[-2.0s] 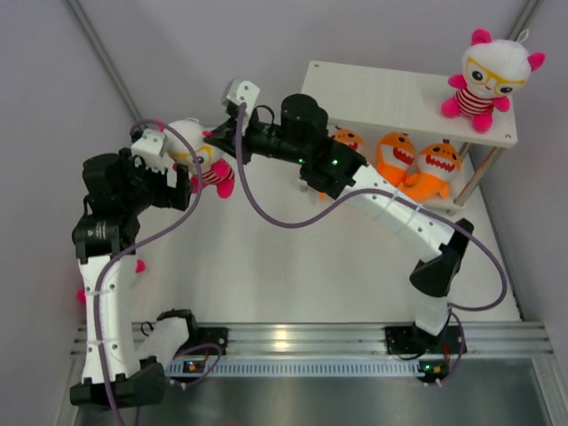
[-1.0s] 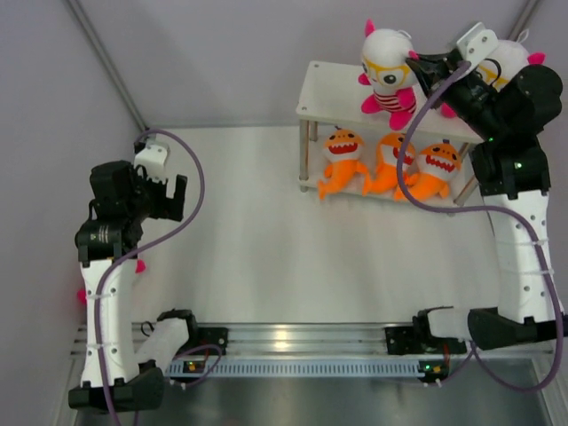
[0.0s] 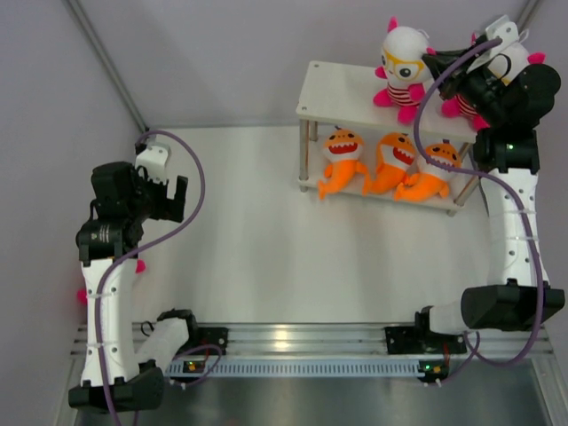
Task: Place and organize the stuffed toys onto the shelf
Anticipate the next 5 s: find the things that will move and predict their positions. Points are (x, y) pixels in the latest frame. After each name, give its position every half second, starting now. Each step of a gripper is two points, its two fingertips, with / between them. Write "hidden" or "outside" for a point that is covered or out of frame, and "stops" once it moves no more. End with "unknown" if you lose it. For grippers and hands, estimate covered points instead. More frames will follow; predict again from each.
white and pink panda plush with yellow glasses: (404, 69) (405, 68) (405, 67) (406, 67) (401, 68) (392, 72) (391, 69) (391, 68) (396, 62) (404, 70) hidden
robot's right gripper: (425, 54)/(426, 53) (425, 56)/(426, 55) (422, 59)/(432, 53) (419, 61)/(437, 49) (422, 59)/(424, 58) (414, 51)/(415, 50) (414, 56)/(419, 51) (413, 59)/(428, 43) (415, 57)/(434, 37) (375, 77)/(392, 62) (357, 86)/(374, 70)

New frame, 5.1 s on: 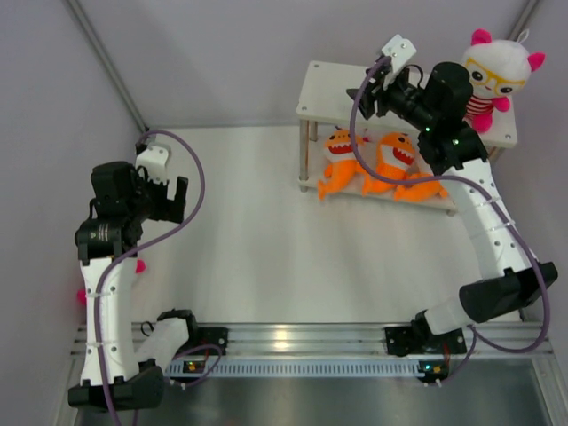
white and pink panda plush with yellow glasses: (112, 276) (112, 276) (112, 276) (112, 276) (112, 276) (112, 276) (123, 247) (146, 203) (164, 180) (181, 178) (234, 167)
robot's left gripper: (148, 192)/(184, 201) (148, 192)/(184, 202) (151, 196)/(187, 205) (153, 198)/(188, 206) (117, 235)/(152, 241) (104, 264)/(136, 265) (133, 261)/(134, 261) (145, 187)/(147, 187) (158, 175)/(159, 175) (163, 176)/(164, 176) (156, 175)/(174, 179)
robot's right gripper: (347, 89)/(364, 71) (324, 146)/(340, 128) (342, 174)/(355, 166) (354, 168)/(365, 163) (352, 163)/(362, 158) (335, 170)/(346, 164) (326, 176)/(337, 168) (227, 206)/(244, 176) (178, 217)/(197, 186) (172, 187)/(173, 185) (247, 167)/(248, 164)

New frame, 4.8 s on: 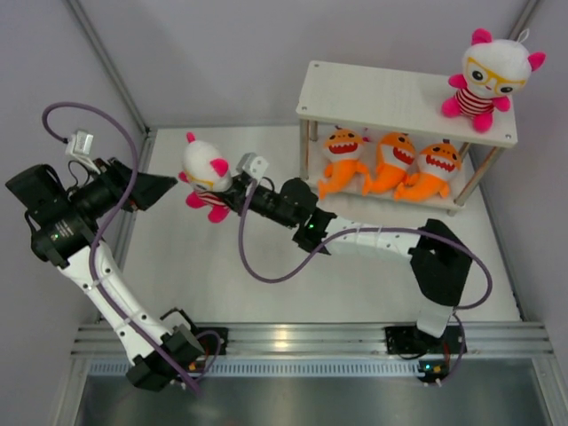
white and pink panda plush with yellow glasses: (208, 176) (289, 148) (288, 163) (255, 172) (250, 166) (243, 156) (238, 146) (264, 122) (380, 42) (406, 54) (400, 64)
robot's left gripper: (159, 176)/(174, 177) (203, 180)/(224, 190) (239, 175)/(251, 206) (247, 183)/(254, 205) (246, 189)/(246, 190) (233, 182)/(234, 184) (232, 181)/(234, 182) (221, 170)/(244, 193) stops
robot's right gripper: (208, 186)/(210, 183) (288, 156)/(289, 152) (293, 174)/(293, 170) (256, 181)/(256, 177) (253, 188)/(257, 151) (244, 172)/(274, 140) (236, 156)/(249, 145) (271, 121)/(272, 120) (398, 41)/(400, 40) (411, 53)/(413, 52) (400, 62)/(402, 61)

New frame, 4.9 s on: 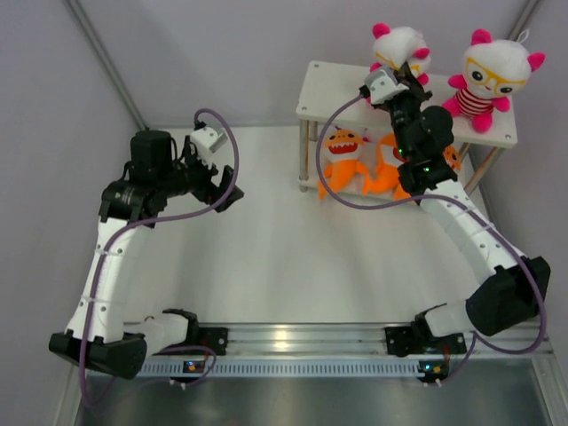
robot's right gripper: (401, 63)/(402, 62) (400, 62)/(402, 61) (397, 68)/(404, 64) (395, 69)/(410, 60) (394, 70)/(415, 57) (392, 71)/(419, 55) (391, 72)/(421, 54) (390, 73)/(424, 53) (390, 72)/(425, 53) (394, 68)/(432, 50) (388, 71)/(427, 51)

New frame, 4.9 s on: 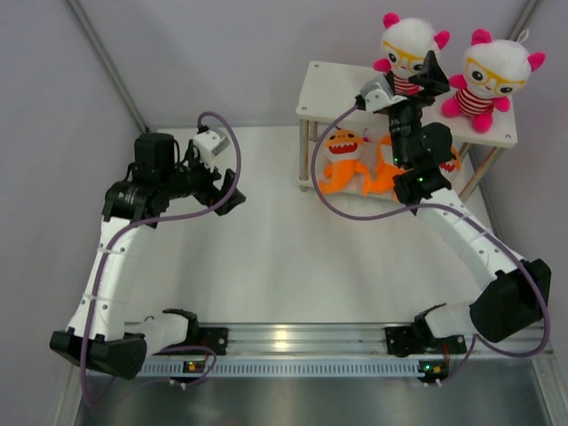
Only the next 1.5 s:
robot's left gripper: (222, 176)/(245, 197) (210, 181)/(236, 200) (199, 207)/(226, 224) (187, 227)/(215, 242)
robot's right gripper: (389, 70)/(428, 51) (372, 115)/(419, 85) (340, 224)/(368, 204) (352, 235)/(381, 228)

